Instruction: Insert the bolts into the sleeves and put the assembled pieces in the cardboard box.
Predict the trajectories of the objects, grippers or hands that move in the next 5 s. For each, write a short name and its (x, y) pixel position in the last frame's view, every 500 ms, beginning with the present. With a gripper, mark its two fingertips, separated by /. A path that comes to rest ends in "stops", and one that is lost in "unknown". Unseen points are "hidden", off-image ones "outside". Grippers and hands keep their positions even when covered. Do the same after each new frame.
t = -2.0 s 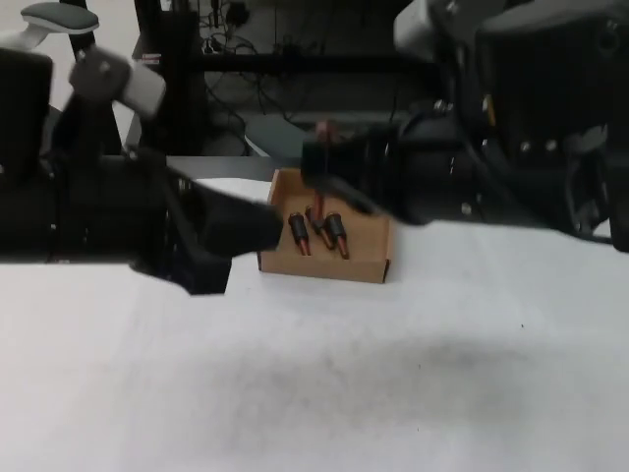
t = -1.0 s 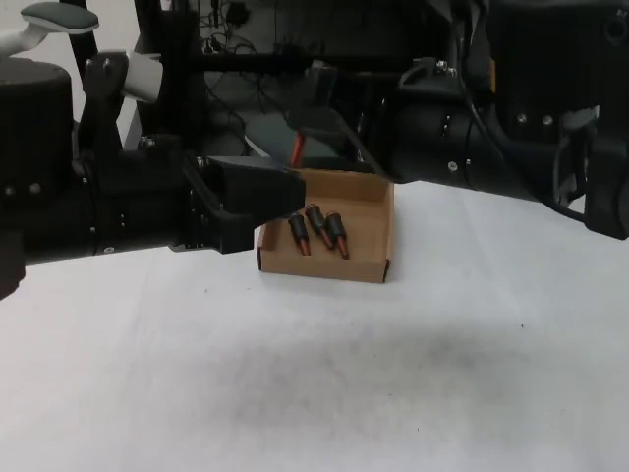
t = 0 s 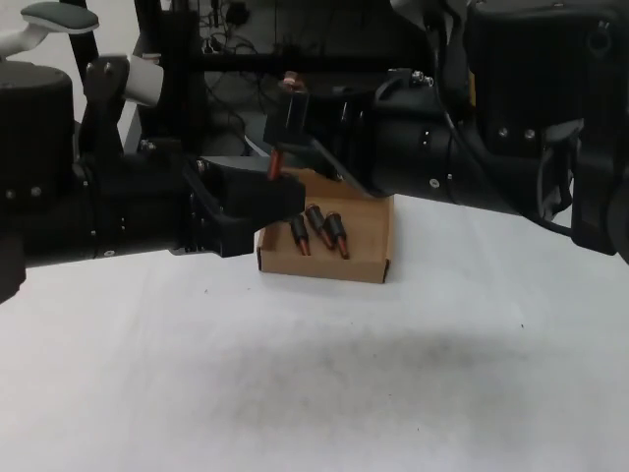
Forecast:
copper-colored bolt: (283, 126) (299, 119) (310, 117) (308, 128) (304, 130) (298, 133) (291, 140) (285, 142) (296, 157) (310, 176) (324, 194)
black sleeve: (286, 196) (284, 201) (284, 205) (284, 205) (285, 201) (286, 194) (285, 187) (283, 184) (294, 187) (310, 191) (325, 195)
robot's left gripper: (282, 189)/(297, 196) (281, 194)/(295, 202) (280, 198)/(295, 206) (280, 198)/(295, 206) (280, 197)/(295, 205) (282, 183)/(297, 189) (276, 178)/(292, 184) (276, 178)/(292, 184) (267, 173)/(283, 179) (253, 187)/(271, 197) (307, 195)/(323, 202)
robot's right gripper: (278, 124)/(289, 128) (293, 117)/(303, 120) (304, 114)/(314, 117) (303, 131)/(314, 134) (298, 130)/(309, 134) (289, 133)/(300, 137) (279, 144)/(291, 146) (278, 144)/(291, 146) (232, 141)/(307, 148) (298, 130)/(373, 136) (368, 263)/(443, 253)

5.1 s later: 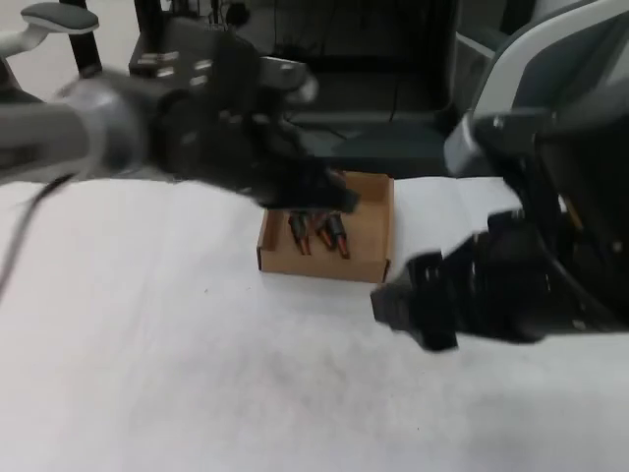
copper-colored bolt: (327, 198) (332, 218) (336, 239) (340, 249) stops
black sleeve: (328, 196) (332, 217) (336, 239) (336, 251) stops
robot's left gripper: (327, 195)/(343, 202) (360, 196)/(375, 202) (346, 223)/(360, 230) (313, 208)/(360, 233) (280, 191)/(332, 219) (204, 289)/(264, 322) (149, 338)/(217, 382) (180, 436)/outside outside (157, 470)/outside (150, 463)/outside
robot's right gripper: (380, 299)/(454, 282) (387, 334)/(449, 308) (369, 324)/(427, 301) (367, 324)/(426, 301) (383, 309)/(444, 286) (390, 307)/(452, 287) (493, 365)/(556, 353) (572, 460)/outside outside outside outside

